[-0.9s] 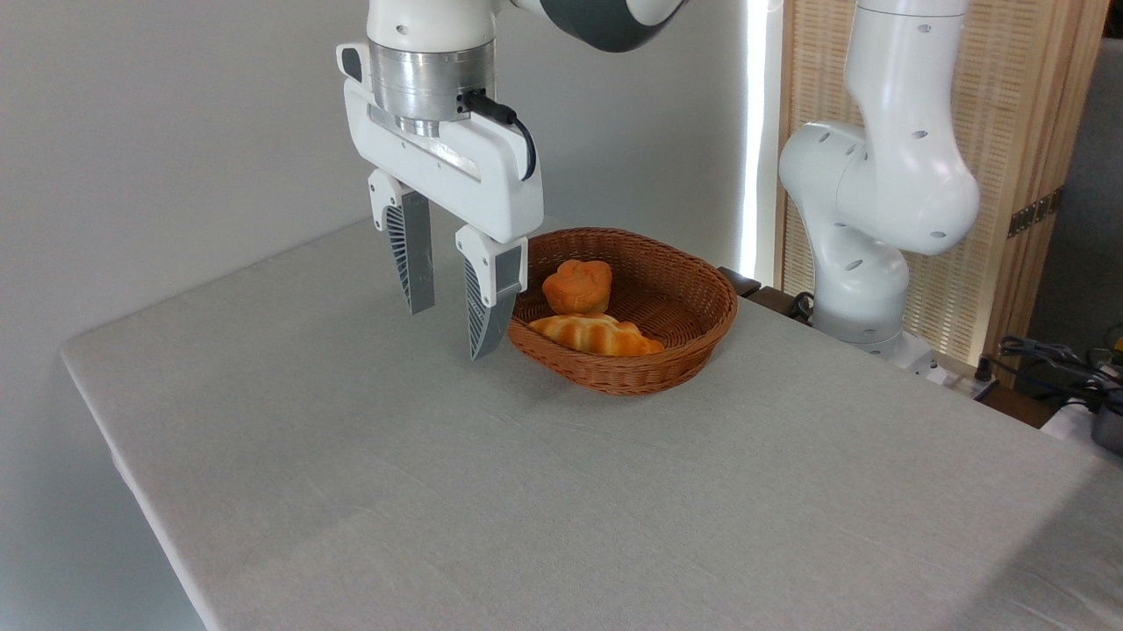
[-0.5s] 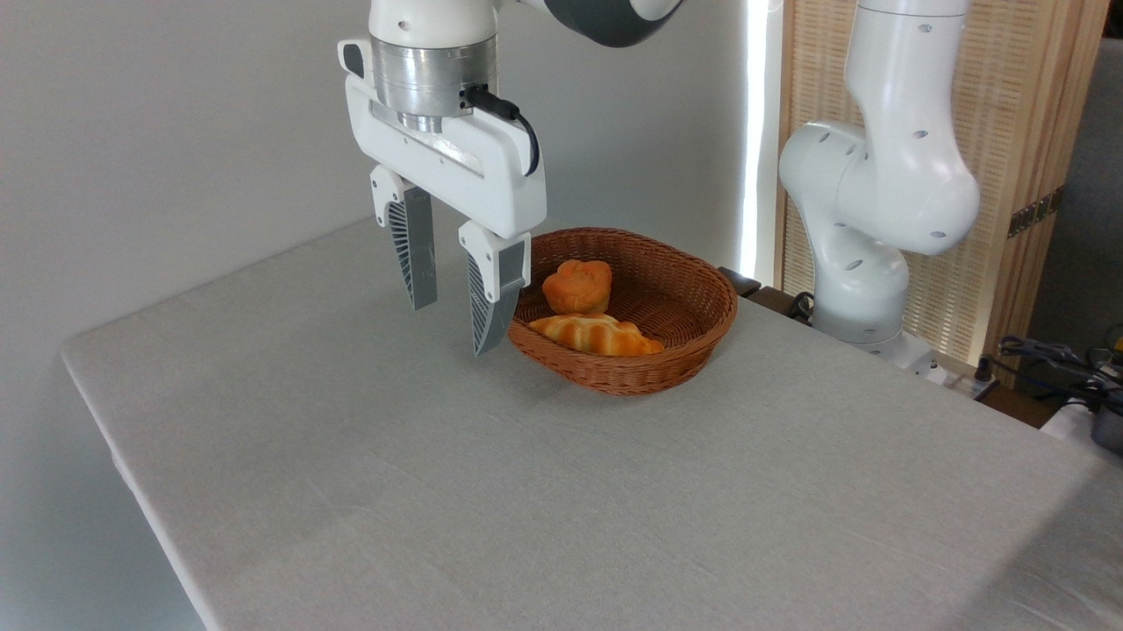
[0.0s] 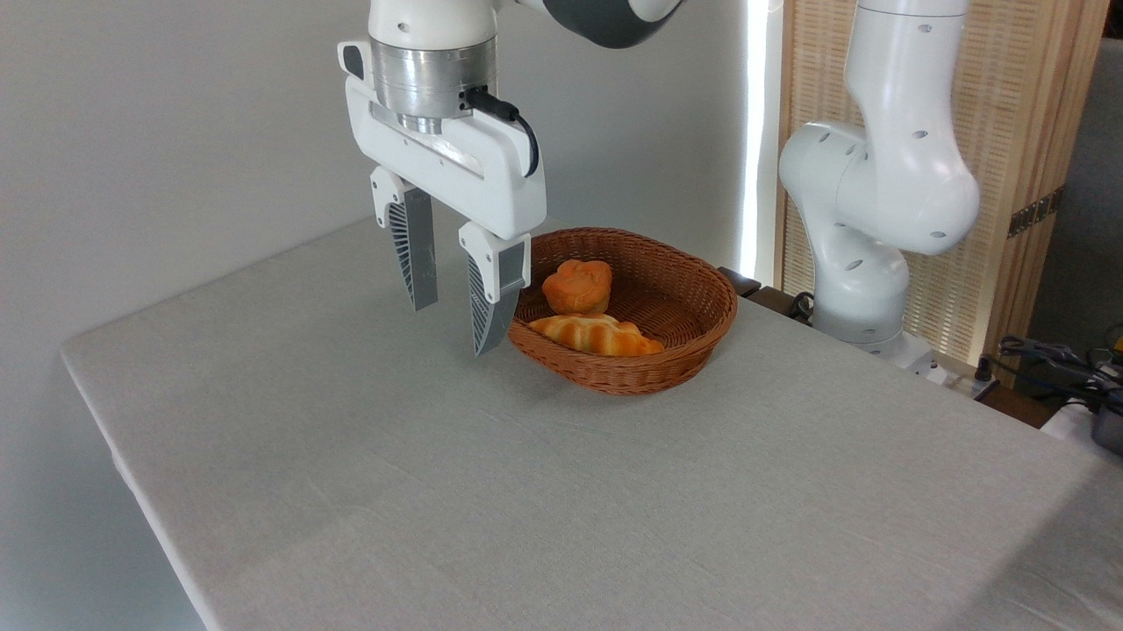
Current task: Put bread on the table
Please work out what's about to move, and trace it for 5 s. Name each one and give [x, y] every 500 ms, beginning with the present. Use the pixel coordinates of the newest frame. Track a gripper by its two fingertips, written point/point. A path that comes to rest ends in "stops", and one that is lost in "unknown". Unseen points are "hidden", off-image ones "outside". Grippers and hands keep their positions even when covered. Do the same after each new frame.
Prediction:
round orange muffin bread: [577, 287] [577, 287] [577, 287] [577, 287] [577, 287] [577, 287] [577, 287] [572, 284] [537, 272] [461, 289] [412, 362]
robot gripper: [418, 310]/[479, 356] [435, 310]/[493, 356] [475, 278]/[520, 320] [515, 247]/[547, 284] [557, 244]/[570, 282] [577, 252]/[580, 291] [583, 264]/[580, 304] [581, 271]/[576, 304] [543, 256]/[541, 287] [466, 273]/[470, 303] [417, 341]/[423, 374]

